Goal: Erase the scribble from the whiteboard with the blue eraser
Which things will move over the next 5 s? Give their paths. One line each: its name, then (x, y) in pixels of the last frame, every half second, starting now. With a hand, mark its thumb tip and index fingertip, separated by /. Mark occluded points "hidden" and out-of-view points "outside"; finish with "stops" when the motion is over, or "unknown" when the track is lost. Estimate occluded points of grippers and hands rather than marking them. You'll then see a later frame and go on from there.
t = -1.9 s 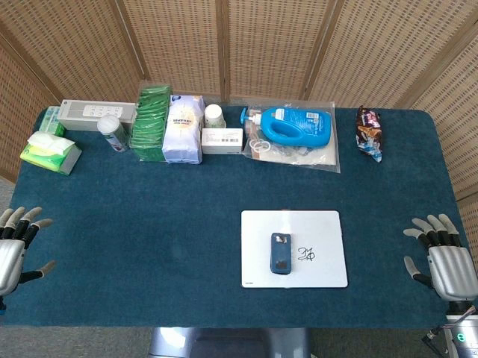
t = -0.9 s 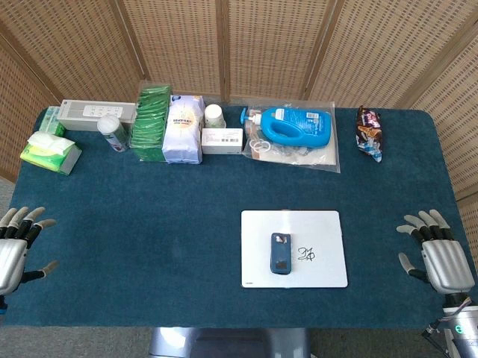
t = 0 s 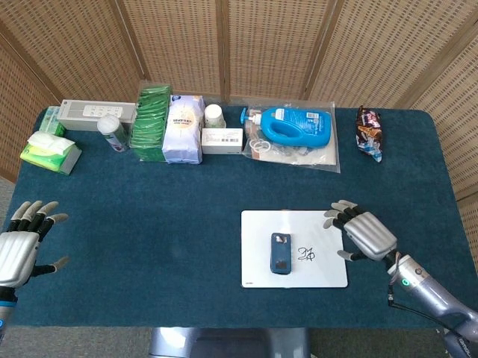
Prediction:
blue eraser: (281, 254) (281, 254) (281, 254) (281, 254) (282, 254) (281, 248) (280, 242) stops
right hand: (338, 252)/(324, 227) (319, 255)/(300, 233) (305, 248)/(286, 232) (294, 245)/(277, 235) (296, 245)/(278, 234) (307, 242)/(290, 231) (317, 237)/(299, 223) (314, 246)/(291, 224) (306, 255)/(283, 225) (300, 253)/(280, 223) (300, 252)/(281, 224)

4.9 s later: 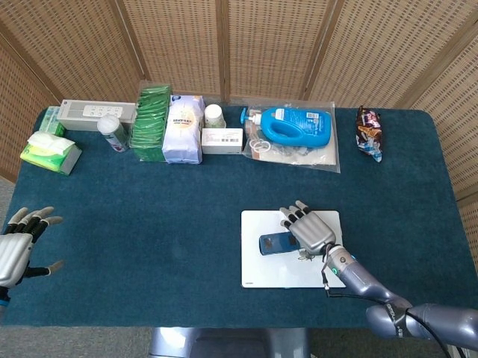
blue eraser: (279, 242) (279, 242) (279, 242) (279, 242) (279, 243) (279, 243) (278, 241) (279, 233) (285, 230) (290, 243) (294, 252)
right hand: (300, 252)/(282, 224) (298, 253)/(281, 226) (296, 254)/(280, 228) (292, 254)/(278, 229) (291, 254)/(277, 229) (290, 253)/(276, 229) (289, 251)/(276, 227) (289, 244)/(279, 220) (295, 243)/(287, 218) (300, 254)/(290, 231) (305, 263)/(294, 239)

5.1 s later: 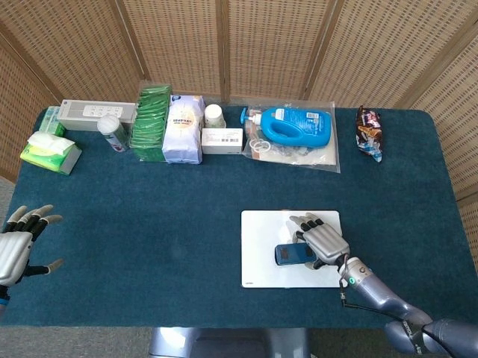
blue eraser: (295, 254) (297, 254) (311, 240) (301, 251) (307, 252) (308, 251) (298, 252) (313, 240) (308, 247) (307, 256) (319, 251)
right hand: (306, 265)/(295, 241) (308, 264)/(298, 242) (321, 251)/(312, 227) (312, 261)/(302, 238) (317, 262)/(308, 240) (318, 261)/(309, 239) (309, 262)/(299, 240) (323, 250)/(315, 228) (317, 257)/(309, 235) (316, 266)/(308, 244) (329, 262)/(320, 239)

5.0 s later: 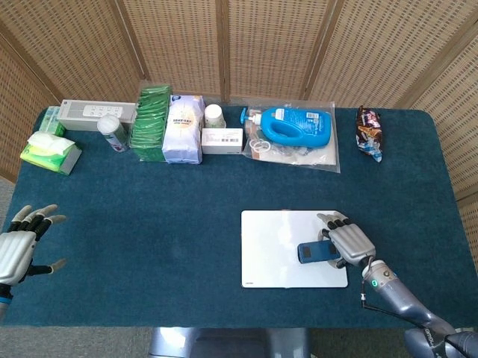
blue eraser: (319, 251) (304, 261) (305, 258) (318, 236) (311, 238) (318, 244) (320, 242) (319, 242) (317, 241) (314, 238) (305, 243)
right hand: (329, 262)/(320, 239) (314, 271)/(305, 249) (315, 268)/(306, 246) (328, 247)/(320, 224) (321, 248)/(314, 226) (329, 254)/(320, 231) (329, 252)/(317, 222) (330, 253)/(320, 227) (329, 251)/(321, 229) (326, 249)/(319, 227) (317, 254)/(310, 231)

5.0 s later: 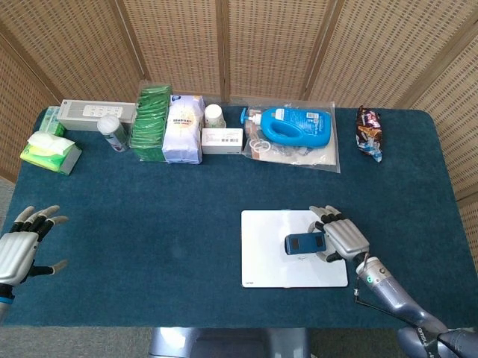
blue eraser: (305, 243) (301, 260) (308, 251) (305, 255) (303, 257) (312, 244) (310, 244) (303, 257) (306, 259) (320, 245) (302, 254)
right hand: (317, 254)/(310, 231) (313, 270)/(304, 248) (320, 261)/(311, 239) (317, 265)/(307, 242) (315, 267)/(305, 244) (323, 254)/(315, 232) (322, 253)/(314, 231) (314, 266)/(305, 244) (317, 268)/(309, 245) (330, 255)/(323, 233) (314, 263)/(305, 241)

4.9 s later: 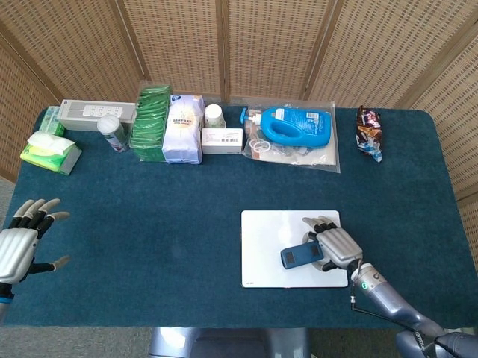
blue eraser: (302, 254) (305, 254) (323, 234) (326, 233) (313, 249) (305, 258) (306, 259) (305, 259) (304, 259) (303, 259) (297, 259)
right hand: (313, 263)/(305, 242) (316, 263)/(308, 241) (333, 244)/(327, 222) (336, 243)/(330, 221) (323, 258)/(316, 236) (316, 267)/(308, 245) (316, 268)/(308, 246) (316, 268)/(306, 245) (316, 268)/(306, 245) (315, 268)/(307, 246) (309, 268)/(301, 246)

